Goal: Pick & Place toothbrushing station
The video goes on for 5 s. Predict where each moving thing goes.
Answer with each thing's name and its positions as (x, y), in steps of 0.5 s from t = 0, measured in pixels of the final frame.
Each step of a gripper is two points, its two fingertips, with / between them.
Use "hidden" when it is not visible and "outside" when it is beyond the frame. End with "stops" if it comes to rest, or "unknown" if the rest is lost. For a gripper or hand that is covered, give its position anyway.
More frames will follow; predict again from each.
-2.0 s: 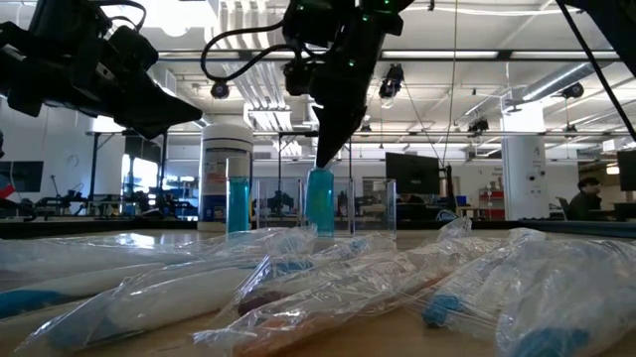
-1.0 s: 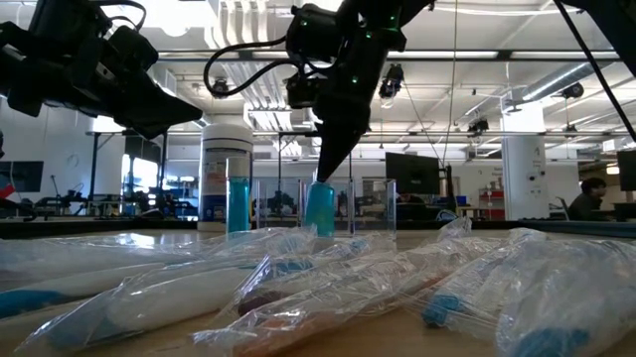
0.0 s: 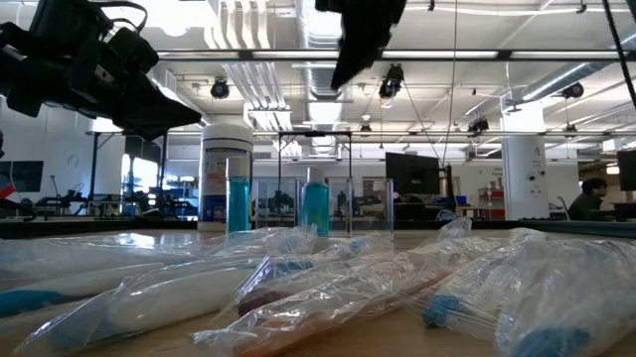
robot's left gripper: (199, 109)/(198, 108) (199, 110)/(198, 109) (199, 110)/(198, 109) (199, 110)/(198, 109) (198, 113)/(197, 113) (197, 113)/(197, 112) (222, 63)/(221, 63) (261, 50)/(251, 43) (276, 47)/(256, 47) (282, 85)/(255, 88) (255, 134)/(222, 137)
robot's right gripper: (337, 79)/(335, 84) outside outside outside outside (509, 22)/(509, 22) (511, 52)/(511, 52) (512, 53)/(511, 53) (512, 53)/(511, 53) (512, 59)/(511, 59) (512, 64)/(512, 64)

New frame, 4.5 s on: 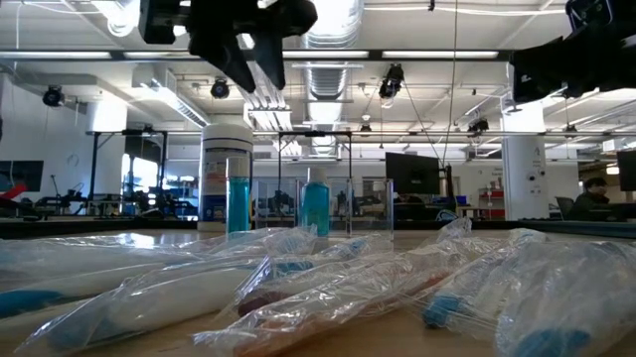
small blue mouthwash bottle: (237, 199) (237, 199) (237, 199) (237, 199) (237, 199) (237, 199) (241, 197) (253, 190) (249, 111) (184, 59) (178, 48)
robot's left gripper: (282, 85)/(255, 88) (255, 134)/(222, 137) (262, 143)/(229, 148) (262, 161)/(229, 168) (257, 170)/(225, 176) (256, 170)/(224, 176) (251, 171)/(230, 175) (258, 163)/(239, 167) (256, 81)/(239, 81) (182, 38)/(166, 31) (171, 30)/(157, 23)

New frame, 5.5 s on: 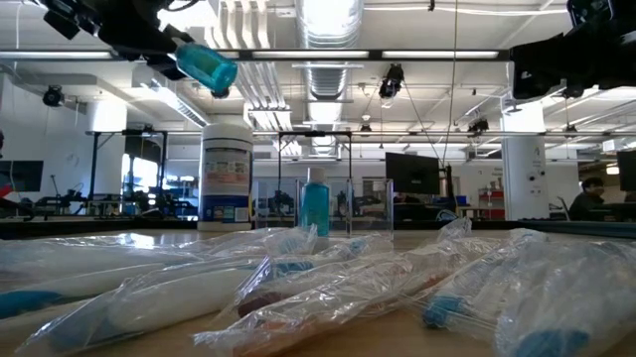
small blue mouthwash bottle: (202, 64) (251, 85) (300, 106) (338, 126) (332, 147) (331, 158) (329, 173) (330, 183) (338, 198) (340, 203) (340, 203)
robot's left gripper: (192, 53)/(179, 45) (262, 29)/(258, 21) (320, 68)/(317, 65) (332, 110)/(322, 114) (331, 127)/(319, 132) (330, 137)/(317, 142) (330, 149)/(316, 154) (332, 159)/(319, 164) (340, 156)/(322, 163) (346, 152)/(328, 159) (316, 39)/(310, 41)
robot's right gripper: (511, 53)/(511, 53) (511, 54)/(511, 54) (511, 55)/(511, 56) (511, 62)/(511, 62) (508, 66)/(508, 66) stops

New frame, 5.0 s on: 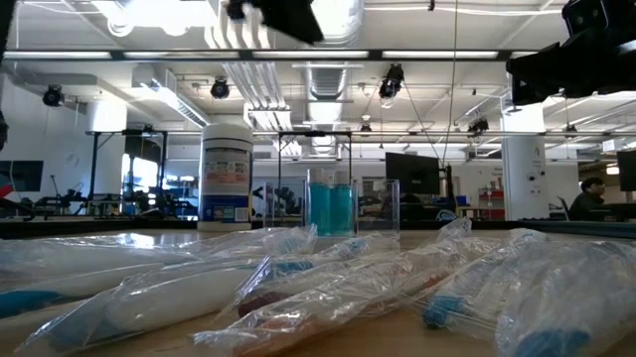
robot's left gripper: (316, 39)/(310, 41) (232, 8)/(232, 8) (224, 116)/(224, 116) (233, 171)/(233, 171) (237, 198)/(237, 198) (239, 198)/(239, 197) (239, 198)/(239, 198) (240, 197)/(240, 196) (220, 83)/(220, 83) (192, 82)/(192, 82) (188, 81)/(188, 80)
robot's right gripper: (508, 66)/(508, 67) (508, 64)/(508, 64) (495, 70)/(494, 70) (465, 116)/(465, 117) (425, 152)/(425, 153) (392, 193)/(392, 193) (391, 193)/(391, 193) (390, 186)/(390, 186) (435, 9)/(434, 10) outside outside

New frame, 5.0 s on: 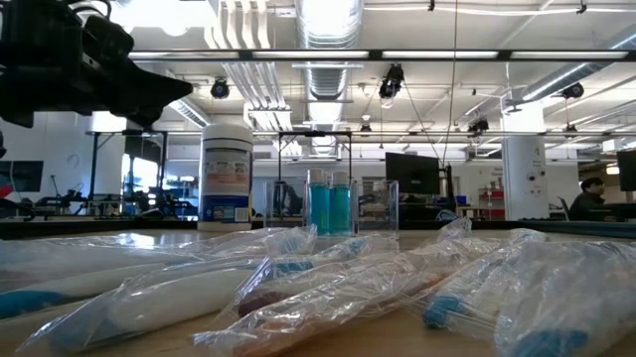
robot's left gripper: (188, 81)/(188, 80) (183, 81)/(182, 80) (183, 82)/(182, 81) (183, 82)/(182, 81) (183, 82)/(181, 81) (183, 82)/(181, 81) (183, 82)/(181, 81) (183, 82)/(182, 81) (183, 82)/(182, 81) (176, 90)/(174, 89) (175, 89)/(173, 88)

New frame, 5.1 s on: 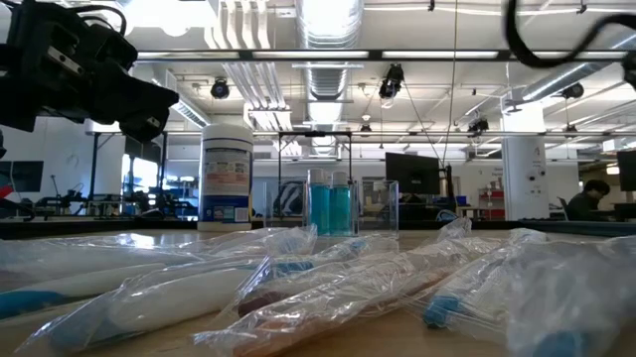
small blue mouthwash bottle: hidden hidden hidden hidden (632, 230) (509, 67) (431, 46) (422, 90) (424, 96) stops
robot's left gripper: (175, 89)/(173, 87) (175, 93)/(173, 91) (174, 94)/(173, 92) (175, 93)/(173, 91) (175, 93)/(173, 91) (182, 79)/(181, 78) (223, 64)/(222, 63) (277, 61)/(276, 54) (344, 50)/(343, 40) (387, 48)/(390, 36) (396, 62)/(399, 52)
robot's right gripper: outside outside outside outside outside (505, 78)/(507, 83) (413, 36)/(411, 39) (417, 105)/(416, 105) (419, 111)/(418, 111) stops

